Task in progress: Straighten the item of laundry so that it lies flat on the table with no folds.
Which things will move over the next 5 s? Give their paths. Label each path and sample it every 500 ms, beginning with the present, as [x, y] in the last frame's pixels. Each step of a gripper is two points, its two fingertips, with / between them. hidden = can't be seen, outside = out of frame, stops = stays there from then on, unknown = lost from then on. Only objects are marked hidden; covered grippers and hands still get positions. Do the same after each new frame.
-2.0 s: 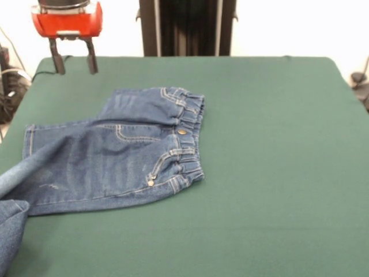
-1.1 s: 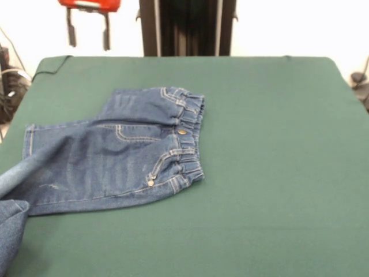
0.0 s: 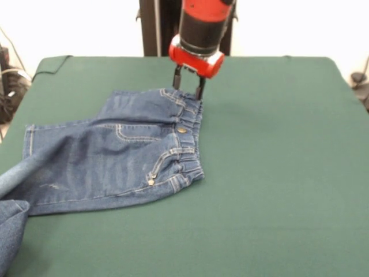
blue denim jeans: [99, 161] [99, 162] [100, 162] [100, 162] [100, 162] [104, 165] [111, 167] [118, 166] [130, 163] [140, 160] [147, 160]
red robot gripper with black fingers: [176, 89]/[198, 100] [172, 95]/[194, 107] [182, 99]/[191, 106] [181, 99]/[191, 107] [183, 100]/[192, 108] [196, 106]/[204, 114] [212, 111]/[219, 119] [229, 113]/[234, 122] [253, 117]/[257, 126] [272, 121]/[275, 131] [283, 127]/[285, 138]

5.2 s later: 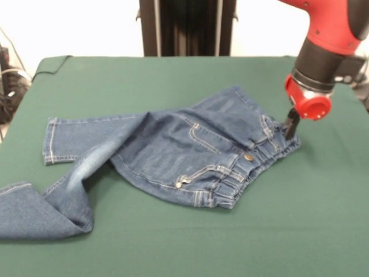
blue denim jeans: [149, 160] [160, 162] [167, 162] [174, 157] [179, 149] [179, 149] [177, 151] [178, 150] [179, 147] [184, 144] [190, 141]
red robot gripper with black fingers: [286, 129]/[288, 140] [306, 140]/[308, 150] [315, 142]/[317, 152] [321, 119]/[321, 127] [315, 88]/[315, 96] [297, 91]/[298, 98] [279, 104]/[282, 111] [287, 102]/[289, 109] [293, 93]/[296, 100] [304, 87]/[308, 94] [314, 86]/[318, 93]

